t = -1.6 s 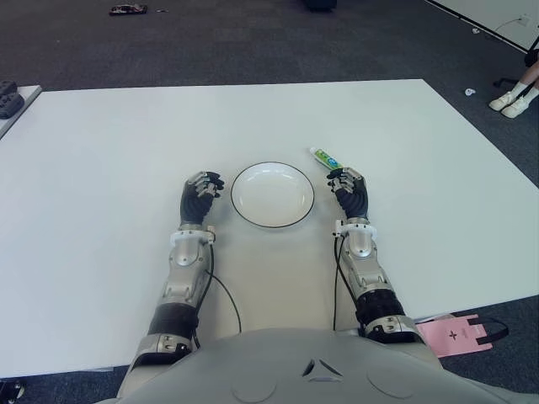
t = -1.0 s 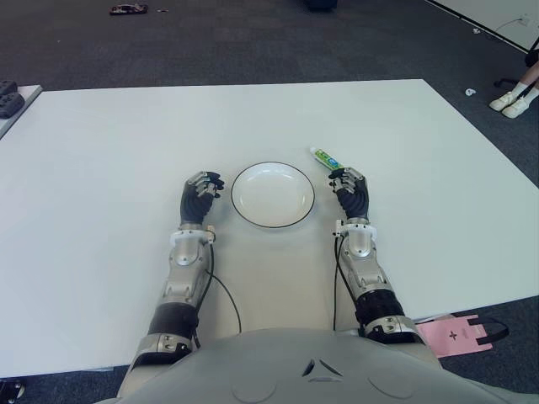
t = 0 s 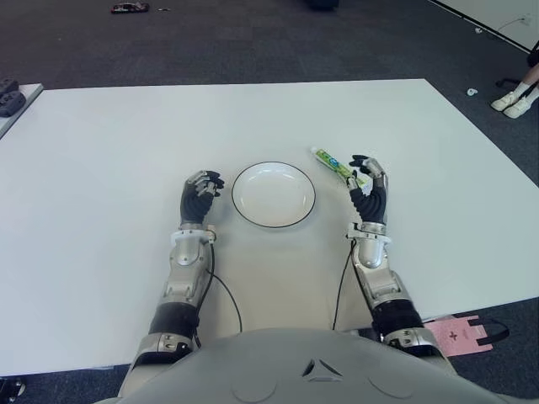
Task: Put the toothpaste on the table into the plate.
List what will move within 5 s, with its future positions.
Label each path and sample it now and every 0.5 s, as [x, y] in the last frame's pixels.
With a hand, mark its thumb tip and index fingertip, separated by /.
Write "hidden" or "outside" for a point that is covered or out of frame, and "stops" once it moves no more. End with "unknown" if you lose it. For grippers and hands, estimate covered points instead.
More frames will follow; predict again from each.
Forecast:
right robot hand: [354, 173]/[349, 163] [364, 156]/[370, 141] [370, 143]/[383, 124] [356, 144]/[365, 127] [343, 146]/[349, 131] [337, 158]/[341, 142] [331, 167]/[336, 151] [330, 171]/[333, 156] [328, 175]/[331, 159] stops

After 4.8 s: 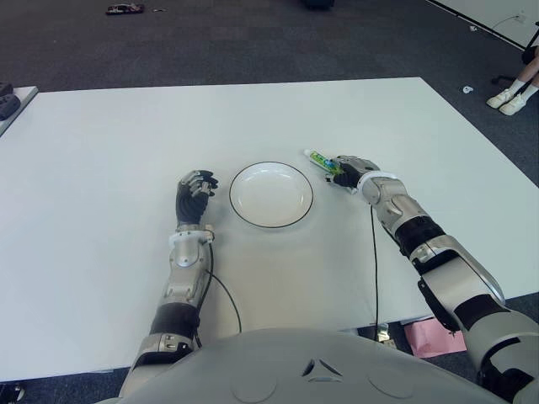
green toothpaste tube: [332, 171] [333, 171] [334, 170] [335, 169] [337, 167] [339, 167] [338, 167] [331, 157] [324, 147] [307, 144] [283, 157]
right robot hand: [326, 178]/[330, 161] [327, 177]/[330, 161] [328, 176]/[330, 161] [331, 174]/[331, 160] [335, 172]/[334, 159] [339, 171]/[336, 159] [341, 170]/[338, 157] [332, 160]/[330, 146] [324, 150]/[323, 136] [307, 148]/[304, 131] [286, 160]/[278, 144]

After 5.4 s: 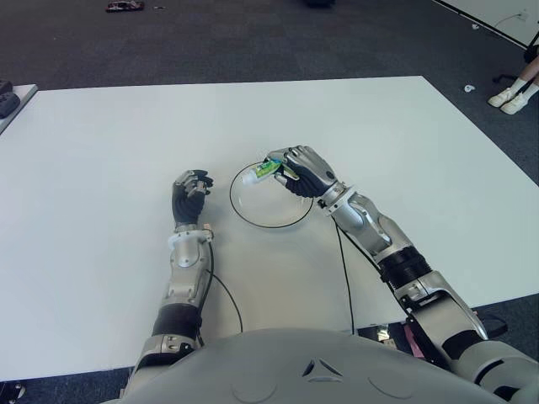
green toothpaste tube: [270, 171] [267, 193] [264, 215] [262, 197] [262, 192] stops
right robot hand: [276, 174]/[265, 160] [272, 190]/[260, 165] [267, 205]/[254, 169] [265, 213]/[253, 168] [266, 209]/[256, 160] [275, 190]/[277, 135] [297, 170]/[303, 146] [330, 163]/[324, 156] [343, 167]/[333, 164] [351, 170]/[341, 170] [351, 172]/[341, 170]

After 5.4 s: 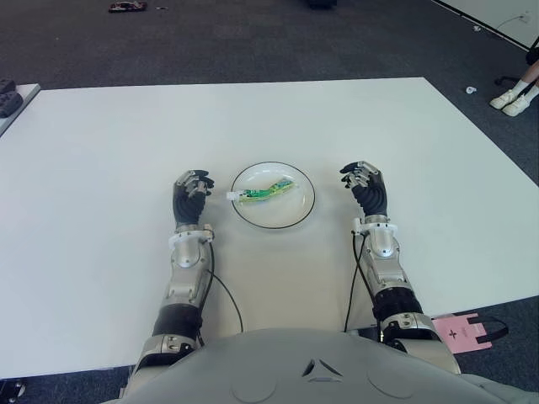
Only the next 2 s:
right robot hand: [349, 174]/[340, 171] [348, 181]/[340, 179] [344, 181]/[336, 179] [342, 180]/[333, 177] [340, 181]/[331, 179]

